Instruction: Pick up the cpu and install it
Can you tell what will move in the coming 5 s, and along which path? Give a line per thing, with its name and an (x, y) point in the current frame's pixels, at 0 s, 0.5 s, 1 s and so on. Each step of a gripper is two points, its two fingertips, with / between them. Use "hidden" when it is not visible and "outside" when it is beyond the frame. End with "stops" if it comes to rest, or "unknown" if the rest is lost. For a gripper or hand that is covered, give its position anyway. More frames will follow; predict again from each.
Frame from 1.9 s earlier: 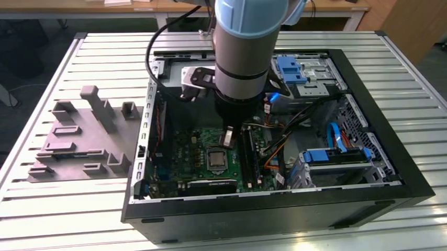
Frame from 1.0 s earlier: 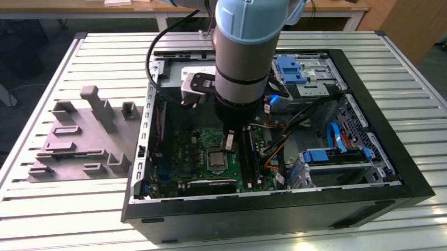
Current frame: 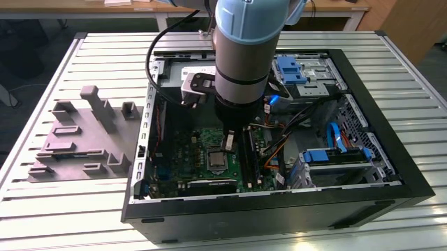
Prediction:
gripper: (233, 149)/(233, 149) (233, 149)/(233, 149) (234, 149)/(233, 150) (234, 152)/(234, 152) (234, 156)/(234, 156) (234, 158)/(234, 158) (233, 160)/(233, 160) (233, 161)/(233, 162) (233, 162)/(233, 163) stops

